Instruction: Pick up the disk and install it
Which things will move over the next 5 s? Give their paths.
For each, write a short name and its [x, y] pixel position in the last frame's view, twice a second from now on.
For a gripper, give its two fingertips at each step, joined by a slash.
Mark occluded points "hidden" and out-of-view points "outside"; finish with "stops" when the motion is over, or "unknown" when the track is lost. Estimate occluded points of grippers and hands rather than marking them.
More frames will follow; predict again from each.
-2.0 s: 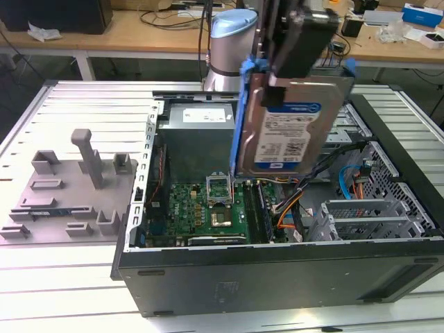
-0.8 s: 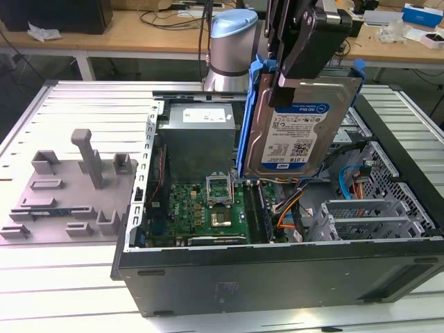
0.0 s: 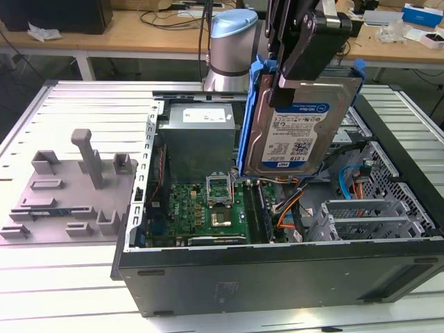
hard disk in blue caddy: [298, 121] [299, 124] [308, 130] [327, 138] [346, 142] [367, 145] [383, 147] [395, 150] [404, 153] stops
gripper: [264, 102]/[270, 117] [265, 104]/[270, 119] [271, 110]/[277, 126] [294, 115]/[301, 132] [313, 118]/[322, 134] [339, 119]/[349, 136] [358, 119]/[370, 136] [379, 120]/[391, 136] [382, 123]/[395, 139] stops

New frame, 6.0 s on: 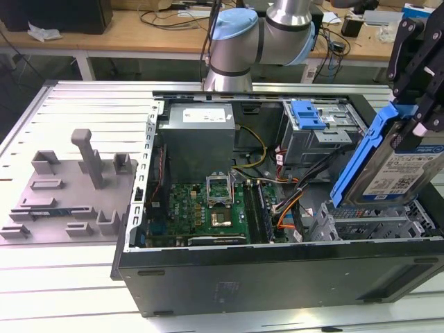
hard disk in blue caddy: [403, 159] [401, 162] [399, 166] [396, 169] [394, 174] [391, 179] [387, 184] [384, 190] [381, 196] [366, 212] [356, 224]
gripper: [382, 130]/[395, 146] [382, 133]/[394, 149] [381, 136]/[393, 152] [379, 141]/[391, 157] [377, 147]/[388, 163] [374, 153]/[385, 170] [372, 159]/[383, 176] [371, 166]/[381, 182] [368, 173]/[378, 190] [365, 168]/[382, 197] [364, 166]/[384, 199]

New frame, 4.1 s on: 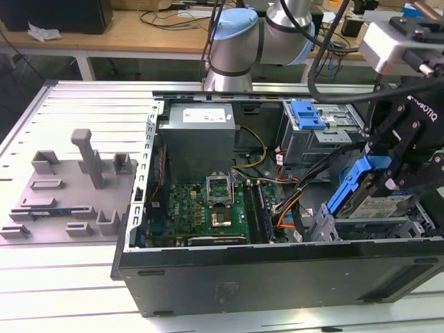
hard disk in blue caddy: [380, 197] [363, 216] [356, 224] stops
gripper: [367, 174]/[378, 191] [364, 166]/[383, 198] [364, 166]/[384, 199] [364, 166]/[384, 199] [363, 166]/[384, 199] [363, 165]/[384, 197] [365, 162]/[383, 194] [356, 155]/[373, 182] [355, 157]/[366, 170] [352, 151]/[363, 162] [352, 147]/[359, 153]

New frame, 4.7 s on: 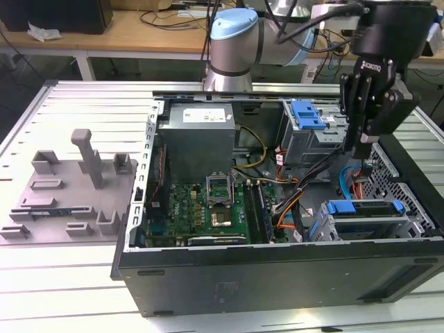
gripper: [352, 149]/[362, 159] [352, 147]/[360, 152] [352, 141]/[360, 144] [361, 137]/[369, 140] [365, 136]/[372, 140] [370, 140]/[377, 144] [370, 142]/[377, 146] [370, 145]/[377, 148] [371, 148]/[377, 152] [371, 151]/[378, 155] [372, 153]/[378, 157]

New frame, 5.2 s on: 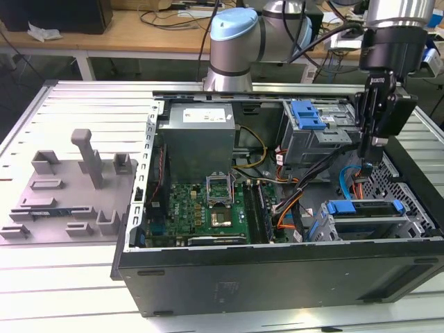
gripper: [371, 154]/[377, 157] [371, 156]/[377, 160] [370, 156]/[376, 159] [370, 156]/[376, 160] [370, 157]/[376, 160] [372, 159]/[374, 160] [374, 158]/[376, 159] [376, 158]/[378, 159] [375, 157]/[377, 159] [376, 159]/[378, 161] [379, 165]/[381, 167]

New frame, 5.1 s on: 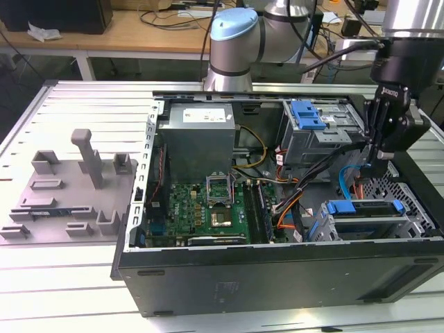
power connector with red and orange wires: [371, 175] [374, 176] [374, 177] [374, 177] [374, 178] [375, 179] [376, 180] [377, 180] [379, 181] stops
gripper: [379, 166]/[381, 168] [383, 170]/[385, 172] [382, 170]/[384, 173] [382, 171]/[384, 173] [381, 173]/[383, 175] [383, 174]/[385, 177] [383, 175]/[385, 178] [385, 176]/[387, 179] stops

